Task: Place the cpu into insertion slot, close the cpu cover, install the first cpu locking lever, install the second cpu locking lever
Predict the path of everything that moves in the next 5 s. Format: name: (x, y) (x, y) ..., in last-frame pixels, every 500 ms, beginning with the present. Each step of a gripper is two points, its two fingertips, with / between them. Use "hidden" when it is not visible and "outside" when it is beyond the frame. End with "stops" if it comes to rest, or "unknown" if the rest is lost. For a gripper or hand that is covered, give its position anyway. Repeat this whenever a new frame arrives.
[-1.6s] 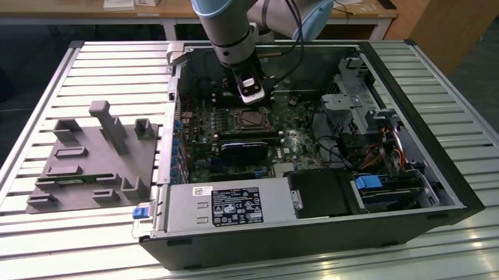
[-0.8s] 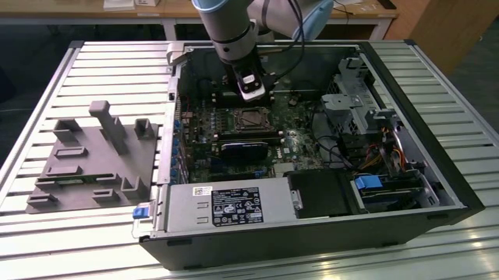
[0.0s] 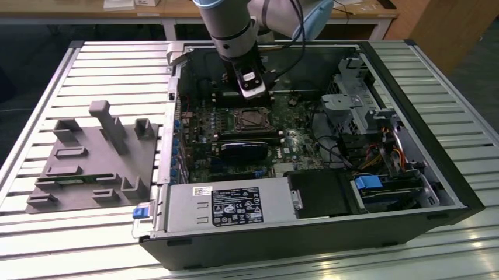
gripper: (258, 101)/(258, 101) (258, 101)/(258, 101) (256, 102)/(256, 102) (255, 104)/(255, 104) (253, 106)/(253, 106) (252, 109)/(252, 109) (253, 112)/(252, 112) stops

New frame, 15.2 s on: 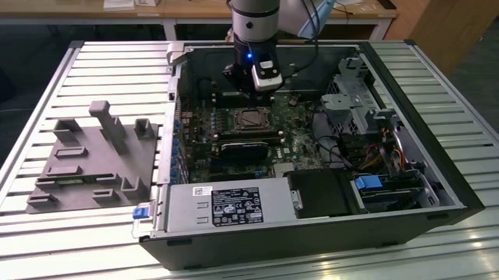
gripper: (255, 106)/(255, 106) (255, 107)/(255, 107) (255, 108)/(255, 108) (255, 109)/(255, 109) (256, 110)/(256, 110) (256, 111)/(256, 111) (256, 113)/(256, 113) stops

